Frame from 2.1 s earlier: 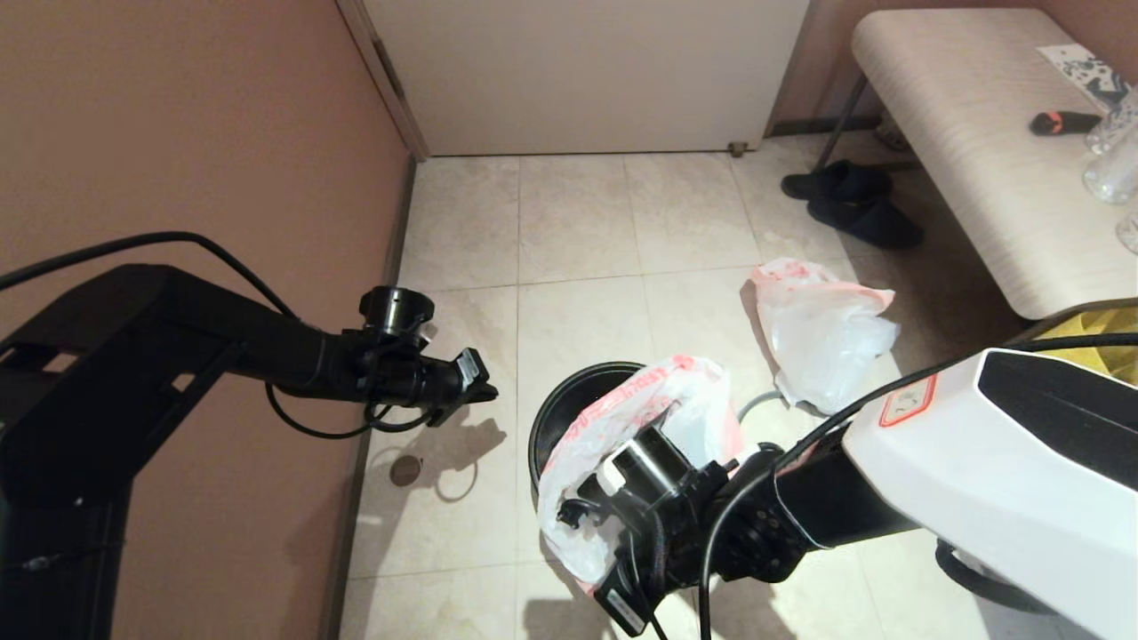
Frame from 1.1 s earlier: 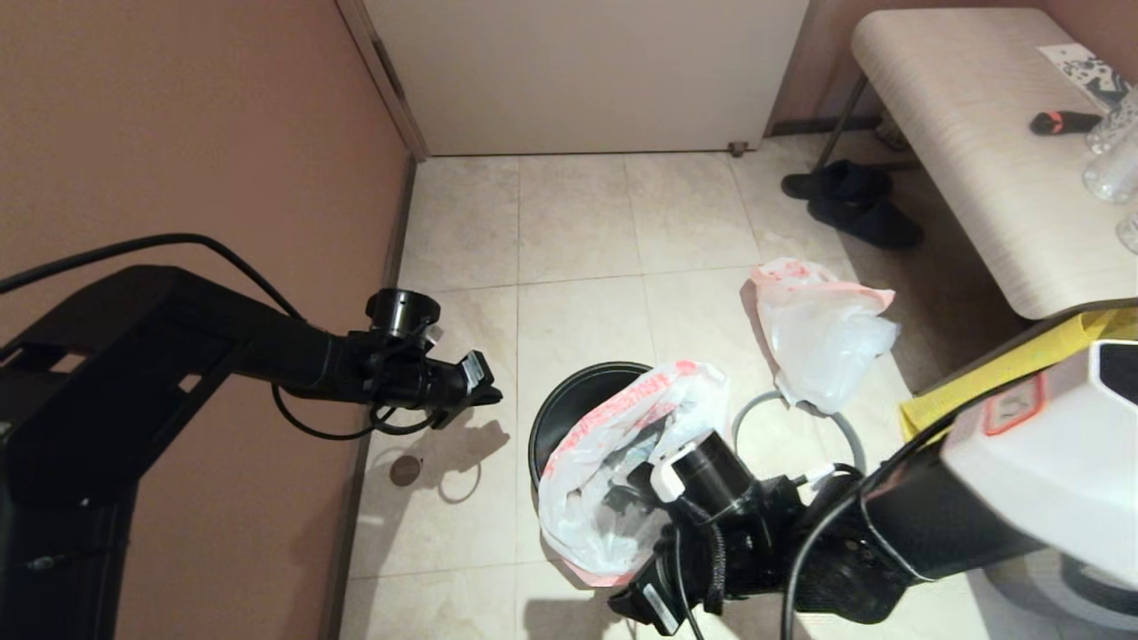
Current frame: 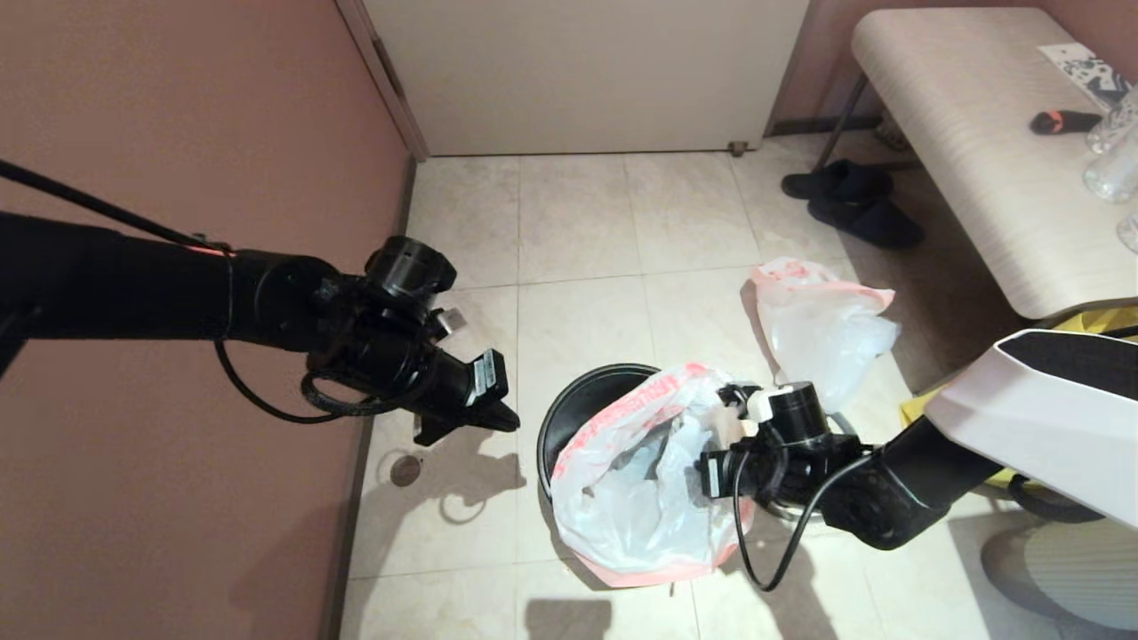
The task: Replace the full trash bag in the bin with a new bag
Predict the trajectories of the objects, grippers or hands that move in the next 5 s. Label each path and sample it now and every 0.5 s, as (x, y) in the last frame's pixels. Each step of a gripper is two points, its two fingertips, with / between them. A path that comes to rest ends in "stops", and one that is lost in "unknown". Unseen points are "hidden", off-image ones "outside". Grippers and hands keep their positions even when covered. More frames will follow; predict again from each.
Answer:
white trash bag with pink rim: (649, 476) (642, 482) (642, 482) (642, 482) (642, 482) (639, 478) (629, 472) (624, 470) stops
robot's left gripper: (510, 423)/(511, 422) (553, 464)/(555, 463) (575, 449)/(576, 449) (603, 437)/(604, 438) (633, 430)/(634, 431) (609, 421)/(610, 421) (594, 401)/(595, 401) (574, 389)/(576, 389) (574, 387)/(576, 388) (573, 477)/(574, 477) (556, 531)/(558, 531)
robot's right gripper: (702, 462)/(703, 462) (697, 449)/(698, 449) (711, 421)/(712, 421) (728, 443)/(730, 443) (729, 431)/(730, 431) (724, 451)/(725, 451) (716, 469)/(717, 469) (714, 472)/(716, 472) (715, 469)/(716, 469) (705, 481)/(706, 480) (706, 481)/(707, 480)

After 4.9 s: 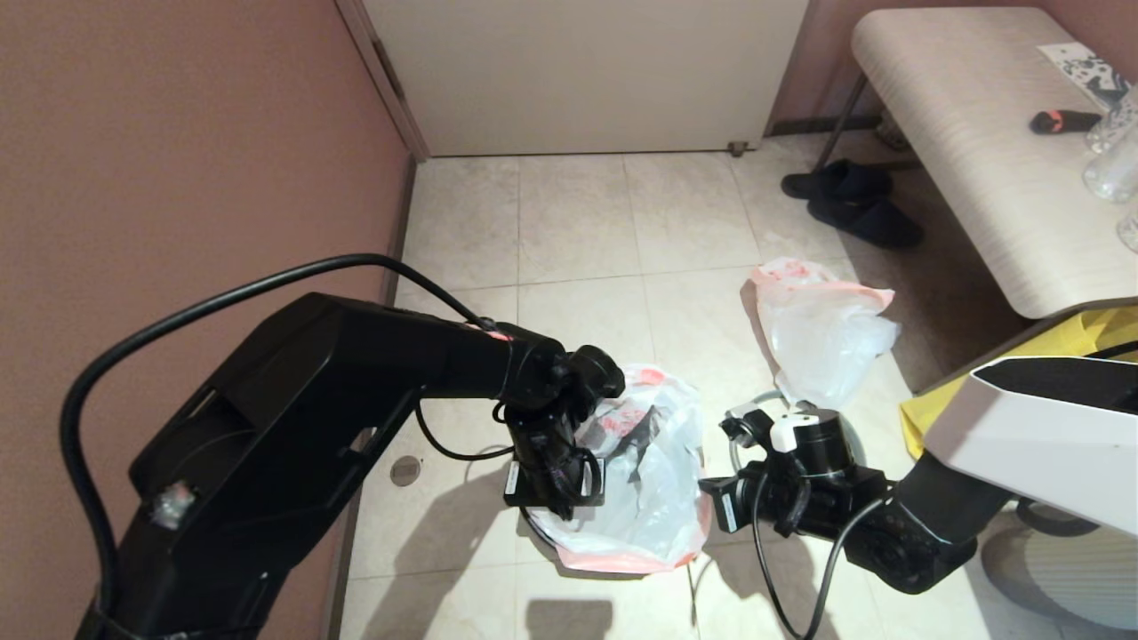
white trash bag with pink rim: (621, 471) (617, 472) (614, 472) (612, 469) (615, 450) stops
round black trash bin: (610, 475) (609, 473) (607, 471) (607, 466) (611, 448) stops
robot's left gripper: (562, 512)/(563, 512) (555, 563)/(556, 563) (546, 570)/(547, 570) (527, 536)/(528, 536) (520, 479)/(521, 478) (501, 449)/(502, 448) (493, 407)/(494, 406) (482, 419)/(483, 419) (486, 410)/(487, 409) (524, 432)/(525, 431) (533, 425)/(534, 424)
robot's right gripper: (706, 480)/(707, 480) (705, 482)/(706, 481) (705, 485)/(706, 485) (705, 488)/(706, 488) (705, 481)/(706, 480) (703, 473)/(704, 473) (706, 467)/(708, 466) (713, 468)/(714, 468) (720, 460)/(721, 460) (734, 444)/(736, 443) (730, 432)/(731, 431)

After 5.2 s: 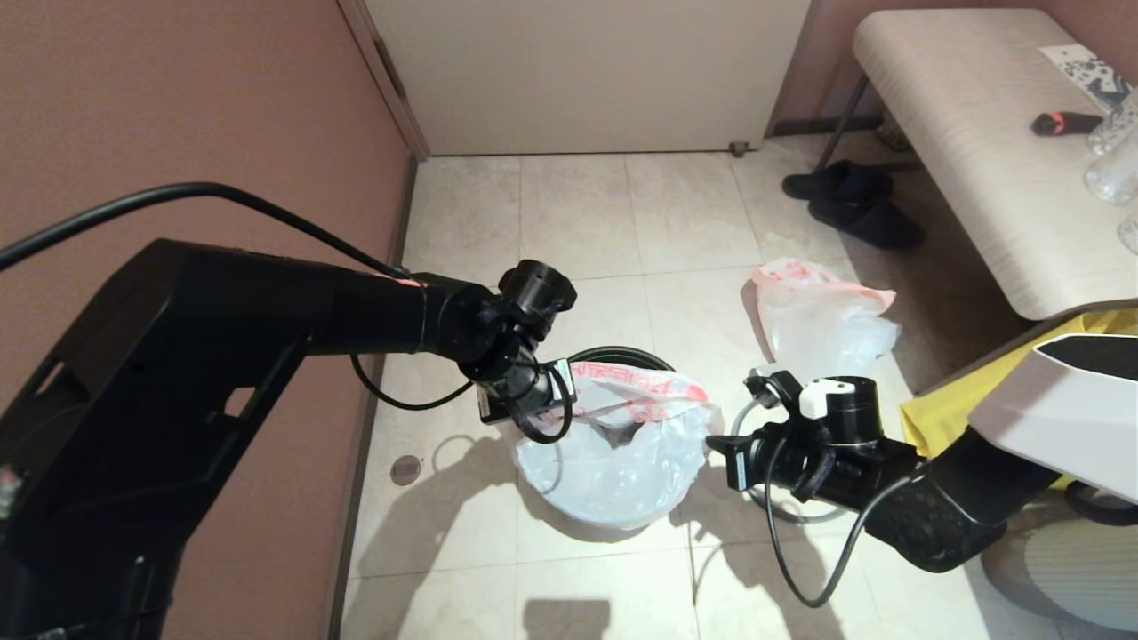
white trash bag with pink rim: (615, 446) (607, 446) (604, 443) (601, 432) (605, 417) (605, 410) (605, 410) (602, 434) (605, 465) (617, 486) (631, 501)
round black trash bin: (612, 443) (612, 443) (611, 442) (608, 433) (609, 422) (608, 417) (608, 417) (606, 437) (609, 466) (621, 486) (636, 501)
robot's left gripper: (541, 406)/(542, 406) (584, 406)/(585, 406) (597, 404)/(598, 404) (591, 350)/(592, 350) (585, 333)/(586, 333) (580, 328)/(581, 328) (567, 333)/(568, 333) (566, 349)/(567, 349) (560, 390)/(561, 390) (567, 391)/(569, 391) (592, 407)/(593, 407)

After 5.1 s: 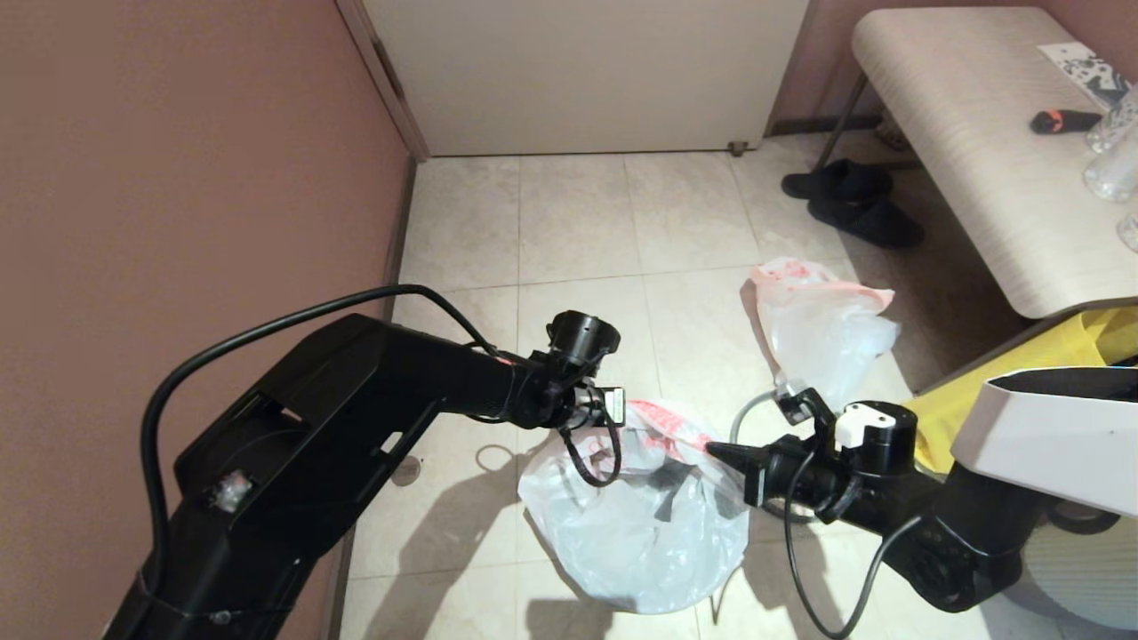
white trash bag with pink rim: (635, 505) (633, 505) (632, 505) (640, 509) (664, 519) (677, 525) stops
round black trash bin: (640, 505) (639, 505) (637, 505) (646, 508) (670, 517) (683, 523) stops
robot's left gripper: (596, 407)/(597, 407) (597, 402)/(598, 402) (597, 397)/(598, 397) (599, 400)/(600, 400) (600, 404)/(601, 404) (601, 405)/(602, 405) (599, 405)/(600, 405) (595, 399)/(596, 399) (592, 408)/(593, 408) (614, 446)/(616, 446) (603, 451)/(604, 451)
robot's right gripper: (711, 444)/(712, 443) (714, 471)/(715, 470) (716, 502)/(717, 501) (716, 463)/(717, 462) (717, 432)/(719, 432) (715, 424)/(716, 423) (724, 424)/(725, 424) (728, 421)/(729, 421) (739, 409)/(740, 408) (737, 409)/(738, 409) (743, 398)/(743, 398)

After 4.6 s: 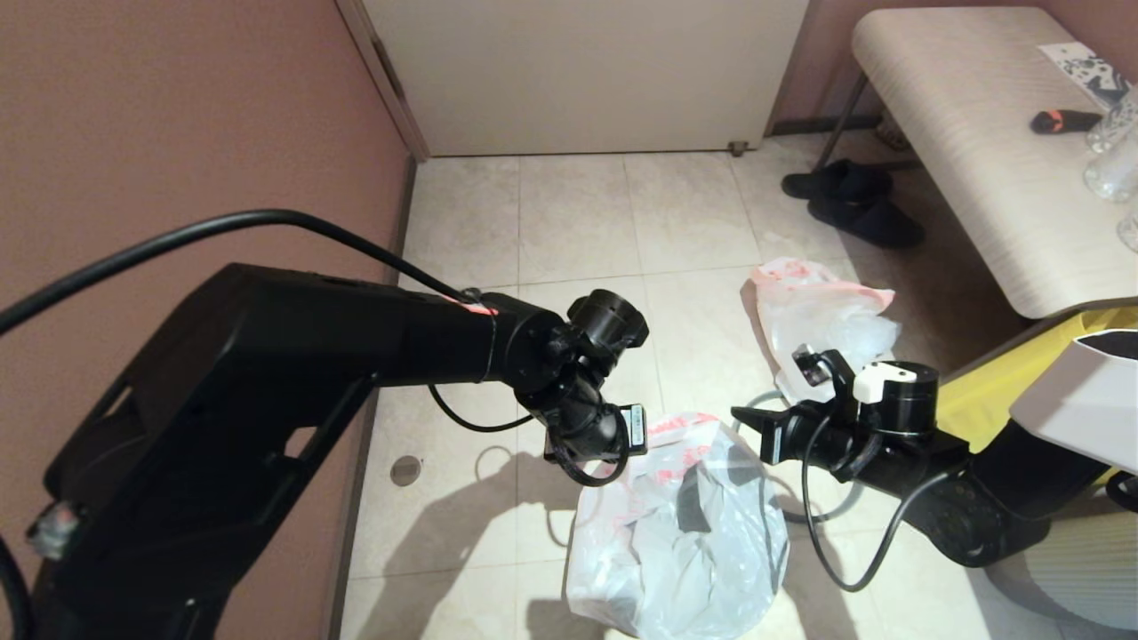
white trash bag with pink rim: (677, 528) (677, 528) (677, 528) (677, 528) (677, 528) (664, 514) (649, 497) (638, 490) (646, 521) (651, 537) (647, 527)
round black trash bin: (683, 523) (683, 523) (683, 523) (683, 523) (683, 523) (670, 511) (654, 497) (644, 491) (654, 519) (658, 533) (653, 524)
robot's left gripper: (612, 454)/(614, 454) (599, 443)/(600, 443) (602, 433)/(603, 433) (640, 468)/(641, 468) (671, 509)/(672, 509) (620, 498)/(621, 498) (583, 447)/(584, 448) (594, 442)/(596, 443) (631, 443)/(632, 443) (663, 497)/(664, 497) (634, 510)/(636, 511)
robot's right gripper: (738, 408)/(739, 408) (744, 396)/(745, 396) (744, 398)/(745, 398) (766, 396)/(767, 396) (783, 404)/(784, 403) (788, 399)/(788, 399) (786, 400)/(786, 400) (786, 399)/(787, 399) (787, 398)/(788, 398) (795, 395)/(796, 395) (798, 395)/(798, 394)

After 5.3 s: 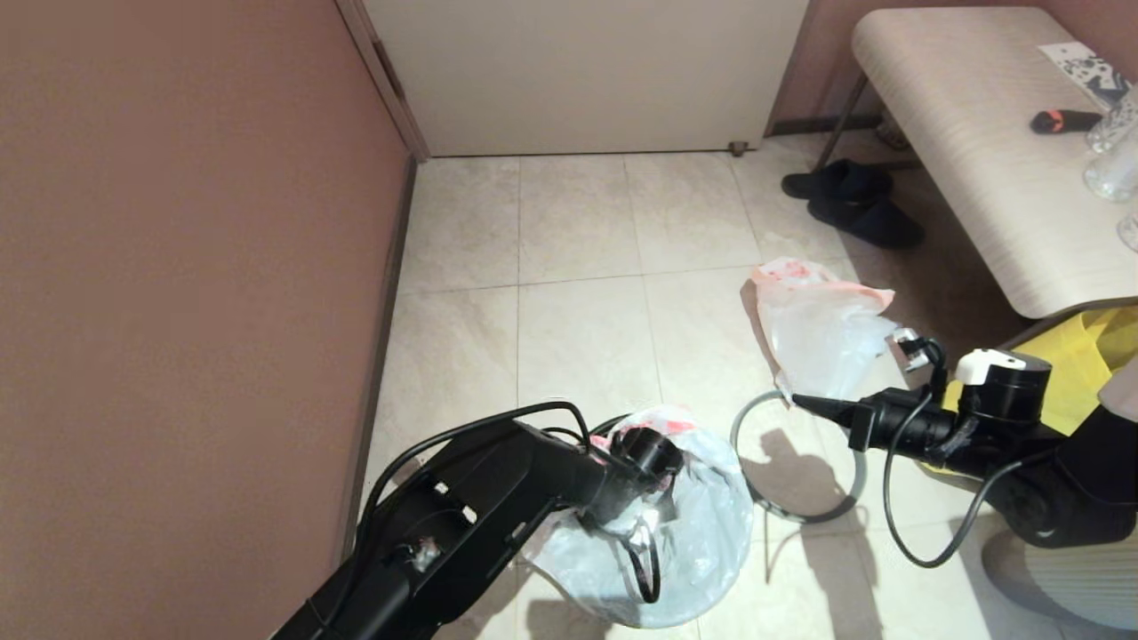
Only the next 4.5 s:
white trash bag with pink rim: (640, 517) (653, 524) (665, 529) (663, 526) (660, 519) (657, 513) stops
round black trash bin: (647, 516) (661, 521) (672, 526) (668, 522) (666, 519) (663, 515) stops
robot's left gripper: (613, 516)/(614, 517) (636, 517)/(637, 518) (637, 526)/(638, 527) (639, 541)/(640, 541) (641, 483)/(642, 483) (629, 471)/(630, 471) (608, 425)/(610, 426) (594, 407)/(595, 408) (597, 415)/(598, 415) (615, 385)/(616, 385)

